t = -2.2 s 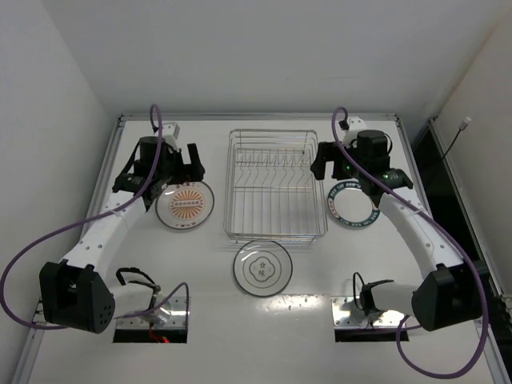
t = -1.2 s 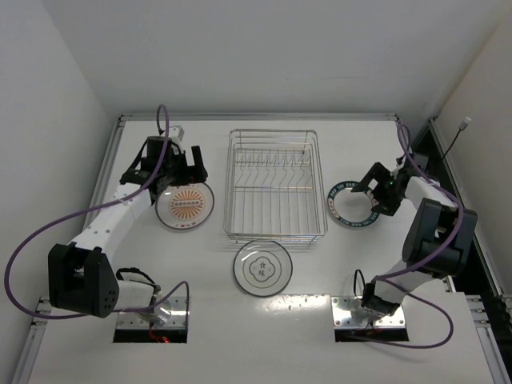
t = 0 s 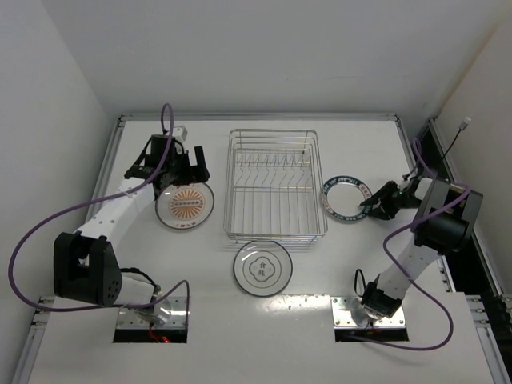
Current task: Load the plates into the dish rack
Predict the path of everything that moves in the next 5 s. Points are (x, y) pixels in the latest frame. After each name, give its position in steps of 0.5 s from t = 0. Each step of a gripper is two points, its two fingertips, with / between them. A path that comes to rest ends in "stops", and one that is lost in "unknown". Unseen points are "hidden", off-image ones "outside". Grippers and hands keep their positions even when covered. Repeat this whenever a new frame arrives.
green-rimmed plate: (347, 198) (344, 192) (352, 179) (349, 138) (319, 147) (323, 146) (309, 152) (306, 159) stops
robot's left gripper: (183, 178)/(209, 175) (183, 179)/(209, 176) (184, 183)/(209, 180) (183, 183)/(209, 180) (183, 183)/(209, 180) (183, 183)/(209, 180) (183, 183)/(209, 180) (179, 183)/(205, 180) (147, 175)/(171, 164) (153, 210)/(168, 191) (164, 216)/(172, 203)
robot's right gripper: (361, 205)/(365, 211) (359, 206)/(360, 206) (377, 179)/(377, 179) (366, 141)/(366, 141) (335, 145)/(335, 145) (338, 143)/(338, 143) (320, 145)/(320, 145) (310, 149)/(318, 148) (302, 128)/(333, 128) (291, 134)/(321, 133) (290, 134)/(320, 133)

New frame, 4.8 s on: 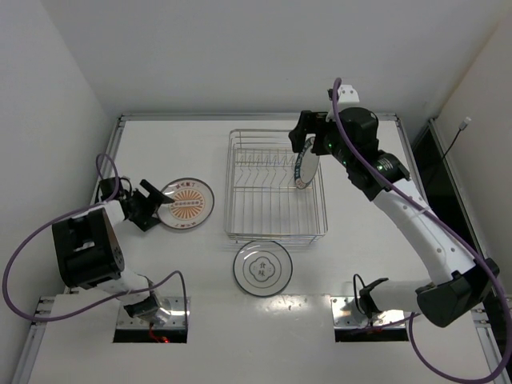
orange sunburst plate: (185, 203) (188, 197) (180, 174) (197, 143) (248, 157) (268, 158) (312, 135) (305, 154) (309, 156) (300, 161) (300, 161)
robot's left gripper: (162, 219)/(173, 202) (172, 213)/(174, 210) (156, 179)/(156, 179) (175, 154)/(175, 154) (221, 166)/(221, 166) (220, 159)/(233, 151) (175, 178)/(199, 172) (170, 180)/(196, 174) (171, 180)/(196, 174) (172, 180)/(198, 175) (185, 184)/(209, 180)
robot's right gripper: (291, 133)/(320, 132) (290, 133)/(320, 132) (289, 135)/(318, 134) (274, 138)/(295, 137) (271, 151)/(273, 153) (287, 150)/(287, 150) (327, 126)/(327, 126) (315, 141)/(315, 141) (320, 139)/(321, 139) (308, 149)/(309, 149) (309, 146)/(317, 145)

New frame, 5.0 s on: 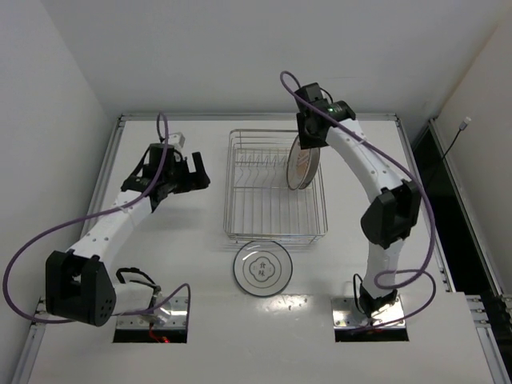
green-rimmed plate: (307, 163) (307, 163) (307, 163) hidden hidden (307, 163) (307, 163) (306, 159) (304, 139) (303, 130) (303, 130)
orange sunburst plate: (300, 161) (300, 161) (300, 161) (300, 161) (300, 161) (300, 161) (300, 160) (299, 156) (297, 137) (296, 129) (296, 129)
wire dish rack: (275, 186) (275, 186) (275, 186) (275, 186) (275, 186) (275, 186) (275, 185) (274, 182) (272, 162) (271, 154) (271, 154)
robot's left gripper: (185, 184)/(209, 180) (208, 230)/(224, 225) (219, 249)/(231, 247) (225, 273)/(239, 271) (215, 243)/(233, 240) (209, 237)/(230, 231) (208, 222)/(230, 217) (205, 222)/(228, 217) (204, 225)/(227, 221) (206, 239)/(229, 236) (217, 240)/(242, 239)
robot's right gripper: (309, 146)/(317, 145) (313, 143)/(329, 143) (307, 196)/(308, 196) (292, 215)/(292, 215) (280, 226)/(280, 226) (282, 235)/(282, 235) (295, 247)/(295, 247) (287, 244)/(287, 244) (283, 227)/(283, 227) (273, 188)/(278, 184) (291, 140)/(307, 135)

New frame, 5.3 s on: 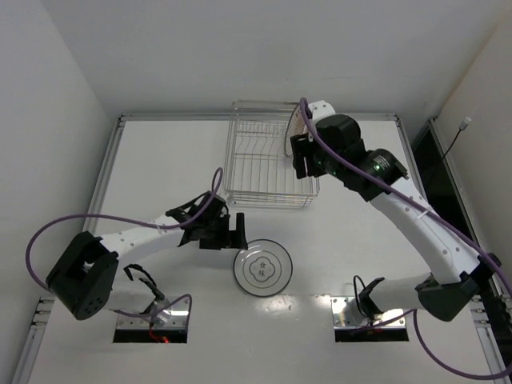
white plate with black characters: (262, 268) (266, 269) (270, 253) (277, 221) (280, 185) (272, 158) (278, 131) (294, 107) (288, 117) (287, 127) (287, 132)
robot's left gripper: (223, 248)/(248, 248) (243, 257)/(250, 257) (246, 256)/(246, 256) (255, 193)/(255, 193) (254, 184)/(254, 184) (239, 157)/(240, 157) (227, 176)/(243, 172) (215, 175)/(233, 171) (210, 175)/(228, 171) (209, 178)/(226, 174) (211, 173)/(230, 168)
robot's right gripper: (295, 163)/(312, 157) (304, 148)/(323, 144) (305, 150)/(328, 146) (291, 168)/(319, 159) (296, 168)/(323, 161) (292, 156)/(292, 156) (297, 114)/(297, 114) (307, 104)/(307, 104) (300, 108)/(300, 108) (293, 117)/(296, 117) (299, 126)/(320, 126)

